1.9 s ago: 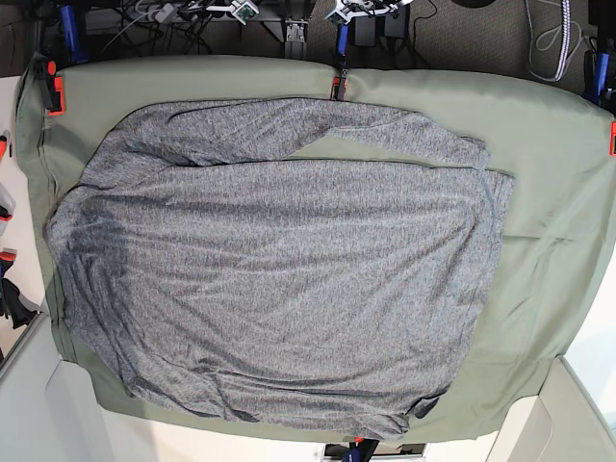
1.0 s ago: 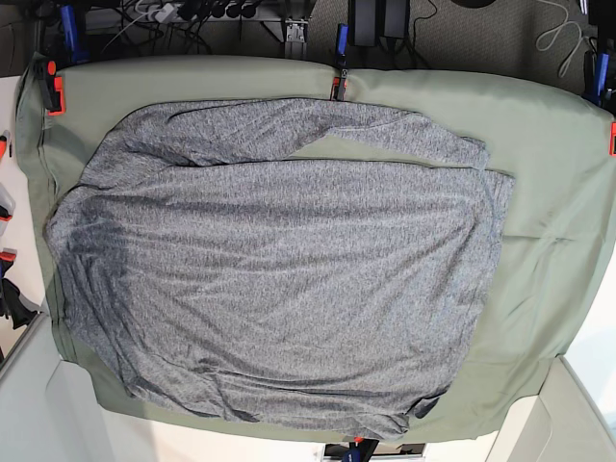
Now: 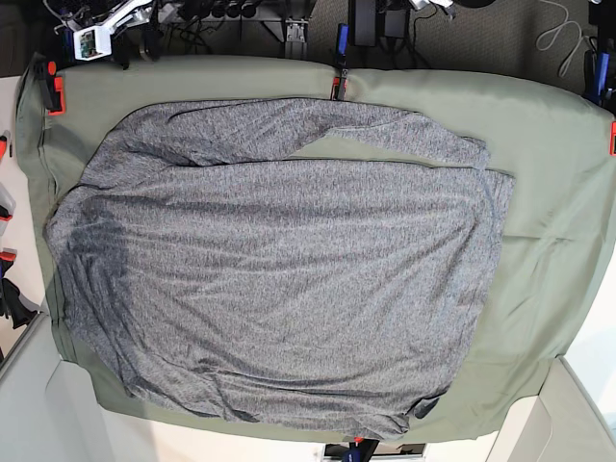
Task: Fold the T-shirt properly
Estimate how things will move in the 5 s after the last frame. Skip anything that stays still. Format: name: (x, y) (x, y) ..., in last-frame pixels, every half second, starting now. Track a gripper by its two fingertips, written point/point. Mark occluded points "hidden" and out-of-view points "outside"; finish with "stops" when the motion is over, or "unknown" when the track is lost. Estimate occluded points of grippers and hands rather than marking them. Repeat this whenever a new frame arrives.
grey long-sleeved T-shirt: (271, 264) (271, 264) (271, 264) (271, 264) (271, 264) (271, 264) (271, 264) (271, 264) (271, 265) (272, 280) (272, 288)
robot's left gripper: (381, 8)/outside outside (508, 6)/outside (522, 86)/(496, 63) (527, 135)/(500, 116) (484, 165)/(459, 146) (472, 163)/(451, 148) (464, 156)/(460, 153) (476, 140)/(473, 138) (509, 190)/(507, 189) (504, 220)/(494, 215)
robot's right gripper: (143, 60)/(118, 66) (138, 74)/(113, 79) (120, 86)/(95, 91) (113, 116)/(72, 118) (104, 137)/(66, 136) (113, 142)/(75, 139) (125, 153)/(87, 148) (128, 145)/(91, 139) (111, 143)/(109, 143) (106, 183)/(104, 183) (124, 229)/(117, 229)

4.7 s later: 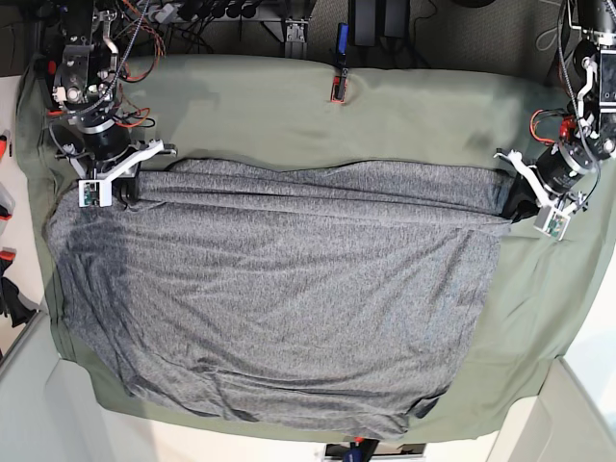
grey long-sleeved T-shirt: (272, 288) (272, 288) (272, 288) (272, 288) (272, 288) (272, 288) (272, 288) (276, 285) (277, 287) (275, 299) (272, 310)
robot's left gripper: (512, 217)/(509, 216) (527, 219)/(509, 213) (544, 194)/(526, 187) (548, 191)/(529, 186) (533, 190)/(510, 185) (524, 186)/(501, 185) (508, 185)/(507, 184) (527, 183)/(526, 182) (566, 219)/(565, 219) (522, 254)/(521, 253) (511, 257)/(501, 256)
robot's right gripper: (117, 207)/(116, 207) (145, 228)/(111, 224) (81, 230)/(47, 218) (86, 213)/(55, 199) (96, 209)/(66, 196) (98, 212)/(68, 199) (97, 210)/(93, 208) (82, 200)/(81, 200) (60, 245)/(59, 245) (77, 266)/(76, 265) (96, 279)/(77, 268)

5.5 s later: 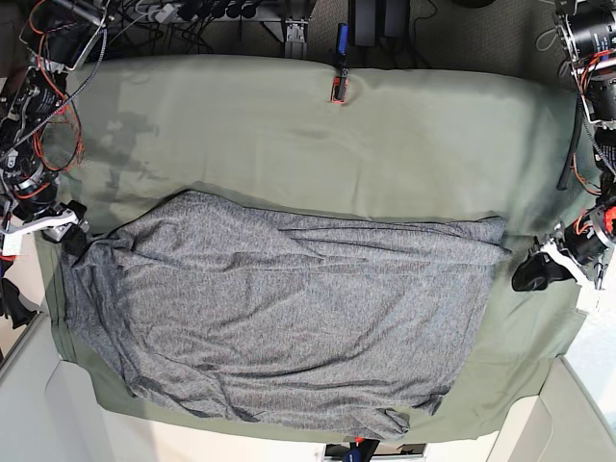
grey long-sleeved T-shirt: (272, 310) (272, 310) (272, 310) (272, 310) (270, 311) (274, 313) (285, 308) (295, 284) (302, 255) (290, 252) (290, 252)
robot's left gripper: (532, 286)/(519, 286) (493, 217)/(481, 217) (489, 229)/(476, 230) (488, 248)/(469, 252) (483, 262)/(466, 270) (477, 263)/(476, 264) (541, 272)/(540, 271) (560, 216)/(558, 216) (568, 184)/(567, 183) (583, 172)/(576, 171) (586, 161)/(573, 161)
robot's right gripper: (70, 263)/(52, 252) (77, 235)/(62, 222) (90, 253)/(74, 241) (104, 258)/(87, 247) (114, 267)/(93, 255) (114, 270)/(112, 269) (104, 260)/(102, 259) (103, 228)/(102, 227) (102, 182)/(100, 181) (86, 188)/(85, 188) (103, 184)/(85, 180)

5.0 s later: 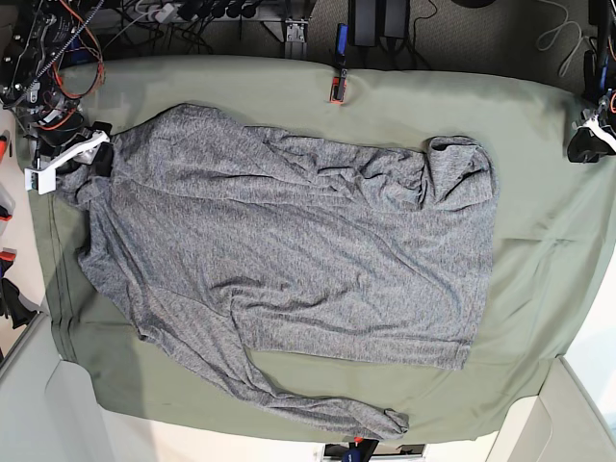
robot's left gripper: (586, 161)/(573, 160) (592, 186)/(580, 185) (520, 163)/(506, 158) (480, 155)/(465, 149) (467, 155)/(459, 151) (515, 174)/(513, 173) (520, 176)/(516, 173) (511, 166)/(500, 161) (471, 157)/(451, 149) (428, 161)/(415, 154) (507, 182)/(505, 182)
robot's right gripper: (101, 185)/(83, 180) (93, 209)/(76, 207) (186, 190)/(167, 195) (209, 154)/(189, 162) (189, 154)/(187, 155) (182, 213)/(180, 214) (194, 243)/(168, 249) (114, 237)/(90, 236) (97, 205)/(74, 202) stops

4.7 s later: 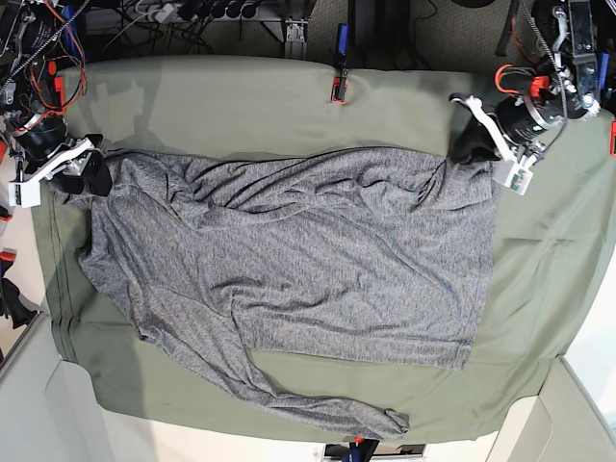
grey long-sleeved T-shirt: (293, 263) (293, 262) (294, 262) (294, 262) (293, 263) (293, 264) (296, 255) (305, 231) (308, 218) stops
robot's left gripper: (456, 162)/(454, 161) (522, 196)/(510, 189) (526, 165)/(505, 154) (494, 148)/(474, 141) (490, 163)/(472, 162) (468, 192)/(456, 191) (502, 182)/(500, 182) (552, 144)/(550, 144) (558, 149)/(556, 148) (542, 149)/(525, 144) (568, 190)/(550, 184)
robot's right gripper: (96, 205)/(73, 202) (96, 206)/(73, 203) (102, 185)/(78, 185) (100, 173)/(77, 169) (99, 191)/(77, 186) (113, 189)/(91, 184) (105, 188)/(104, 187) (108, 140)/(107, 140) (106, 137)/(105, 138) (112, 139)/(95, 140) (54, 182)/(38, 181)

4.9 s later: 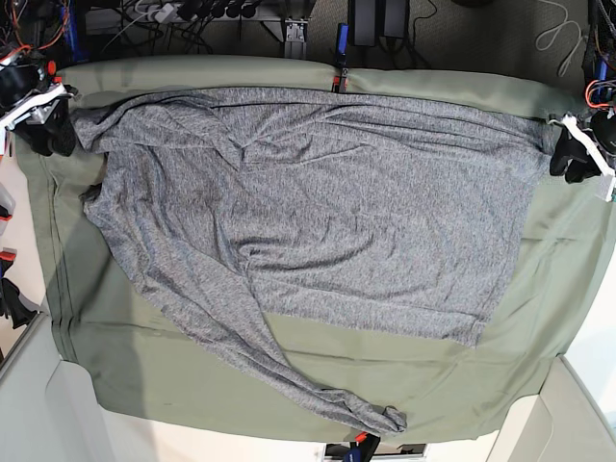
robot's left gripper: (571, 179)/(554, 173) (535, 214)/(518, 208) (535, 290)/(514, 288) (499, 305)/(478, 306) (488, 314)/(468, 316) (473, 319)/(453, 321) (455, 319)/(434, 319) (475, 336)/(454, 336) (488, 336)/(466, 335) (493, 343)/(470, 341) (472, 330)/(447, 318)
robot's right gripper: (60, 166)/(44, 165) (64, 243)/(48, 239) (110, 237)/(90, 233) (110, 235)/(90, 231) (110, 236)/(90, 232) (113, 237)/(94, 232) (119, 238)/(100, 233) stops

